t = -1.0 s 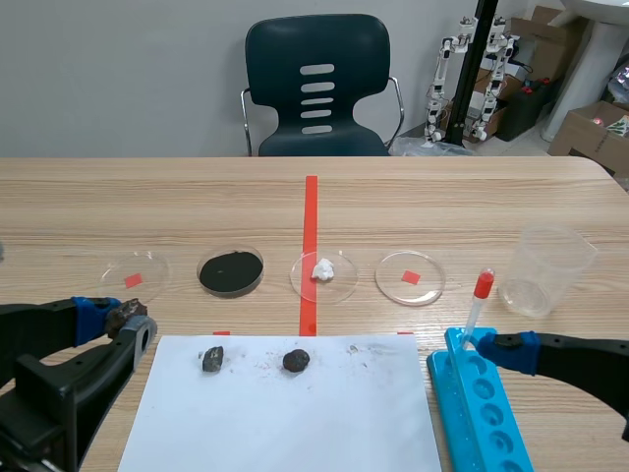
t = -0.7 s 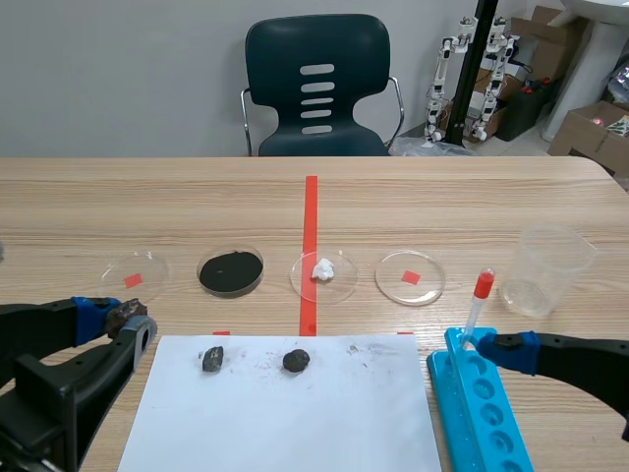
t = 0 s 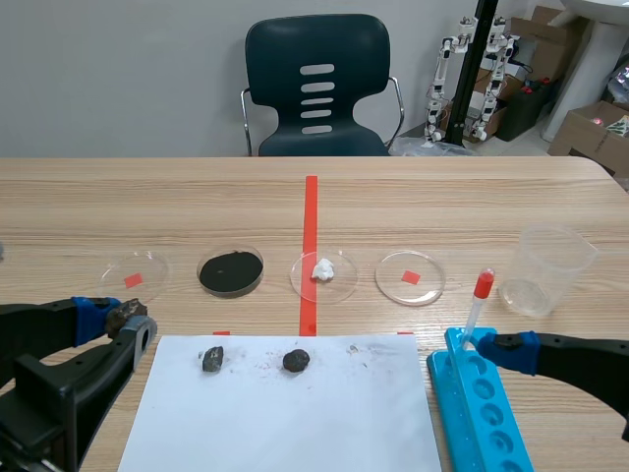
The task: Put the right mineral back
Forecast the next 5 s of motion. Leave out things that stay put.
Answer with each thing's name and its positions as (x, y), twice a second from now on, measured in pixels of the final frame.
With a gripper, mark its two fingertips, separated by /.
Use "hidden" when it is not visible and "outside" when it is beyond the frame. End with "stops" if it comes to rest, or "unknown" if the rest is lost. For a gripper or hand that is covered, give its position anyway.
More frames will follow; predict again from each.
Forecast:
dark brown mineral: (126, 317) (126, 317) (129, 307) (199, 287) (303, 293) (363, 319) (377, 343) (377, 351) stops
robot's left gripper: (127, 318)/(144, 325) (127, 318)/(144, 325) (131, 307)/(147, 315) (203, 307)/(215, 314) (309, 290)/(320, 297) (378, 336)/(388, 344) (376, 343)/(385, 350) (380, 348)/(390, 355) (377, 346)/(386, 352) (359, 327)/(411, 362) (356, 309)/(419, 352)

